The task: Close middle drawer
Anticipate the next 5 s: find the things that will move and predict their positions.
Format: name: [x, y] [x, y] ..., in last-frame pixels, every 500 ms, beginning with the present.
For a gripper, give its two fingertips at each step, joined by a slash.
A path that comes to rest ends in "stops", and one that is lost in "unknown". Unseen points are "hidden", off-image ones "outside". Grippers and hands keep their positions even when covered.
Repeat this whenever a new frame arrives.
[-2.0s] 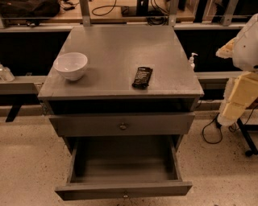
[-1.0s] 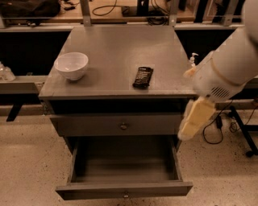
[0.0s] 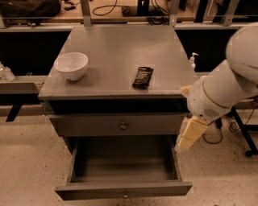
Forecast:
white gripper with yellow fingers: [181, 89]/[179, 150] [182, 98]/[182, 157] [182, 107]/[185, 163] [179, 118]/[183, 173] [166, 133]/[171, 189] [157, 147]/[162, 201] [155, 157]/[159, 204] [152, 180]/[155, 204] [152, 196]/[153, 201] [150, 197]/[150, 201] [147, 197]/[147, 201]

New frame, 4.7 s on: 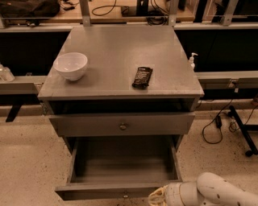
gray drawer with round knob: [124, 167] [124, 167] [124, 166] [124, 162] [124, 158] [124, 154] [124, 151] [124, 149] [124, 147] [124, 145] [124, 142]
white gripper with yellow fingers: [149, 197]/[149, 202] [146, 197]/[146, 201] [142, 196]/[143, 200] [142, 192]/[143, 195] [142, 188]/[142, 191] [142, 182]/[143, 185] [142, 177]/[142, 180] [139, 174]/[140, 177] [136, 170]/[137, 174] [136, 168]/[136, 171] [135, 165]/[135, 169]

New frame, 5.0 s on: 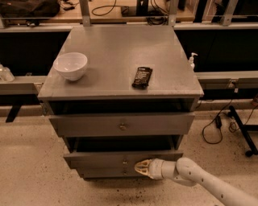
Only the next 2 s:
gray drawer with round knob: [124, 142] [124, 139] [124, 138] stops
white gripper with yellow fingers: [135, 165]/[135, 169] [134, 163]/[135, 166] [134, 161]/[134, 164] [134, 160]/[134, 163] [134, 159]/[134, 162]

